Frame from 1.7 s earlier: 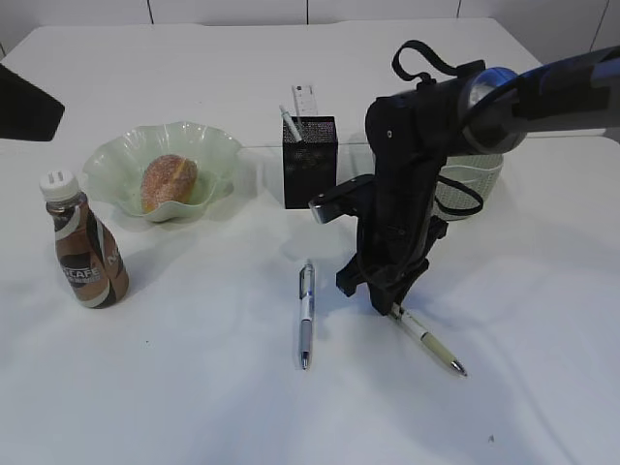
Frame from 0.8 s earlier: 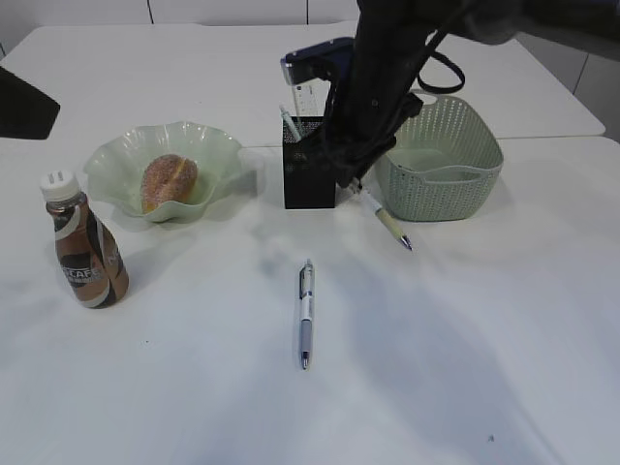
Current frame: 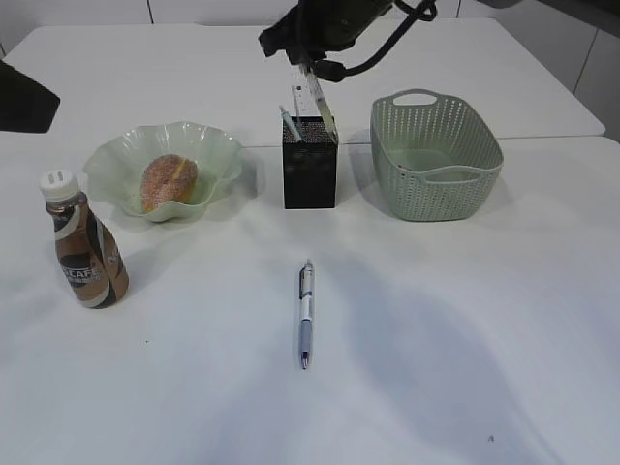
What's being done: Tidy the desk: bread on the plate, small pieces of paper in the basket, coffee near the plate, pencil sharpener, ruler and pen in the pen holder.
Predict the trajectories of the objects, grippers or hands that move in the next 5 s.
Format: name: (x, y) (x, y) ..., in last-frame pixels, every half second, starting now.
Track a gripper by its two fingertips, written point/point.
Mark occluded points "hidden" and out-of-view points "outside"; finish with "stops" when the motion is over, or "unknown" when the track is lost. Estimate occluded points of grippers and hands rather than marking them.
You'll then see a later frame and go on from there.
cream and white pen: (320, 102) (318, 106) (315, 111) (315, 115) (310, 126) stops
robot's left gripper: (1, 91)/(39, 107) (6, 96)/(44, 113) (36, 110)/(73, 127) (42, 104)/(80, 121) (42, 103)/(80, 120) (44, 99)/(82, 116) (46, 96)/(84, 113) (52, 100)/(90, 116) (56, 104)/(94, 118) (66, 115)/(103, 129) (66, 114)/(104, 128)
robot's right gripper: (297, 52)/(308, 48) (309, 21)/(319, 19) (308, 57)/(318, 56) (306, 67)/(317, 66) (299, 75)/(325, 72) (308, 62)/(336, 59) (336, 77)/(367, 74) (353, 70)/(382, 69) outside outside (403, 59)/(438, 55)

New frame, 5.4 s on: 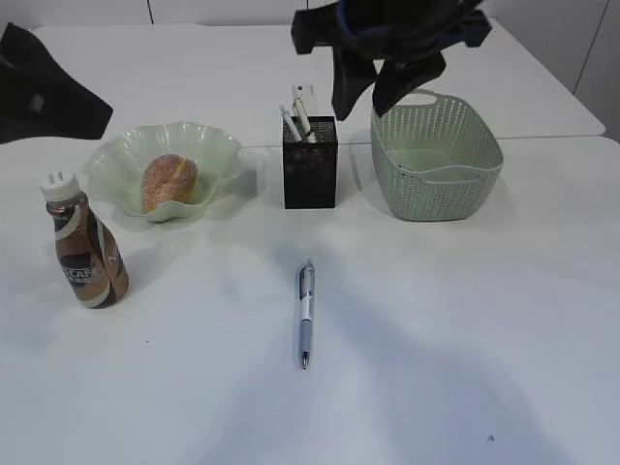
robot's left gripper: (57, 101)/(95, 115) (49, 69)/(87, 85) outside outside outside outside outside outside outside stops
robot's right gripper: (341, 113)/(376, 110) (296, 192)/(330, 191) (288, 251)/(320, 248) (300, 285)/(330, 282) (287, 274)/(320, 272) (277, 261)/(309, 260) (273, 265)/(304, 264) (273, 253)/(304, 252) (291, 274)/(323, 272) (293, 284)/(325, 283) (293, 286)/(326, 286)

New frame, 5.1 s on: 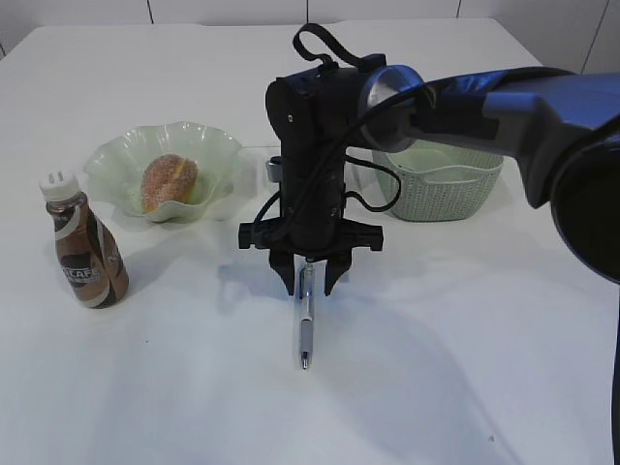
grey and white pen: (306, 314) (306, 314) (306, 314) (306, 314) (306, 314) (305, 313) (305, 308) (296, 273) (274, 196) (276, 136) (294, 87)
robot's right gripper: (293, 286)/(326, 286) (294, 292)/(327, 292) (292, 298)/(324, 299) (297, 298)/(318, 298) (297, 297)/(317, 298) (302, 296)/(311, 296) (303, 295)/(312, 295) (292, 262)/(301, 262) (271, 184)/(280, 184) (286, 97)/(295, 97) (296, 33)/(304, 32)

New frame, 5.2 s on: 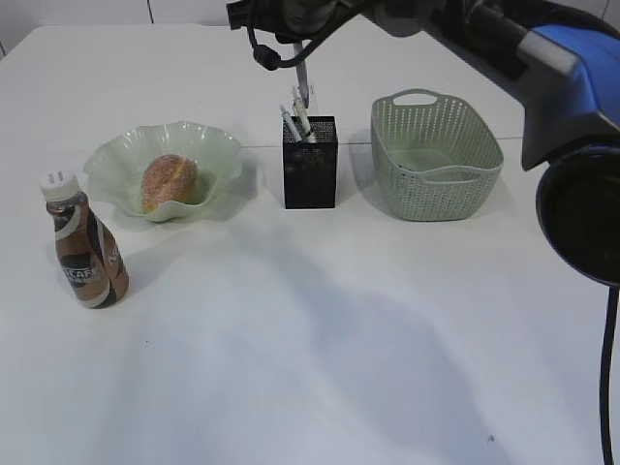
grey and white pen: (301, 67) (305, 96) (305, 116) (303, 131) (301, 140) stops
robot's right gripper: (302, 30)/(310, 29) (312, 44)/(320, 44) (305, 77)/(312, 76) (298, 96)/(325, 93) (305, 38)/(337, 35) (334, 52)/(369, 45) (331, 11)/(367, 1) outside outside outside outside

